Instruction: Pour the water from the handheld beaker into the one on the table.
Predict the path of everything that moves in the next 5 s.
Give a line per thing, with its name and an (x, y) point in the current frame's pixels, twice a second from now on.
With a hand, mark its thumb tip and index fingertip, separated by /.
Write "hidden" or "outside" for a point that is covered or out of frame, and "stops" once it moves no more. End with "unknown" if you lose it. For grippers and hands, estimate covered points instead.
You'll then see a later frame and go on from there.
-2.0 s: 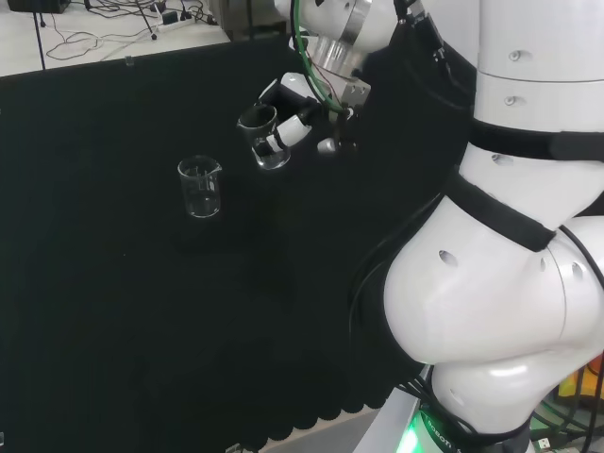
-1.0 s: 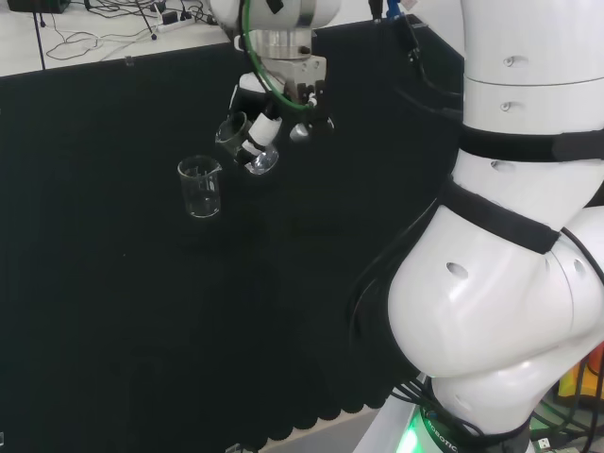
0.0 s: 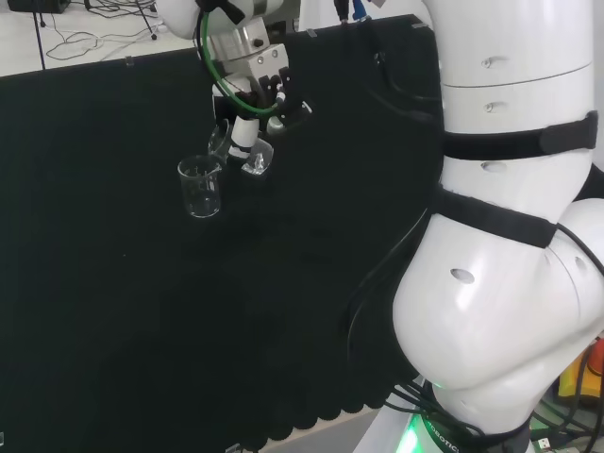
clear glass beaker: (241, 148) (239, 147) (236, 146) (231, 146) (228, 146) (226, 146) (225, 146) (223, 146) (225, 146) stops
white and black robot hand: (234, 164)/(226, 127) (232, 163)/(223, 127) (229, 163)/(221, 126) (225, 163)/(217, 127) (223, 163)/(215, 127) (221, 163)/(213, 128) (218, 163)/(211, 128) (216, 163)/(210, 128) (218, 163)/(212, 128) stops

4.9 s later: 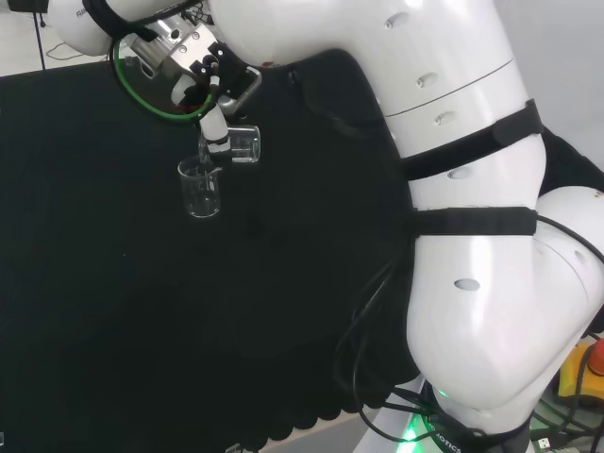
clear glass beaker: (229, 144) (229, 144) (225, 143) (223, 143) (223, 143) (224, 142) (225, 139) (224, 139) (222, 139) stops
white and black robot hand: (223, 161)/(216, 126) (223, 161)/(216, 126) (218, 162)/(212, 126) (216, 162)/(210, 126) (216, 162)/(210, 126) (217, 161)/(210, 125) (217, 159)/(210, 123) (216, 159)/(208, 123) (214, 159)/(207, 123) stops

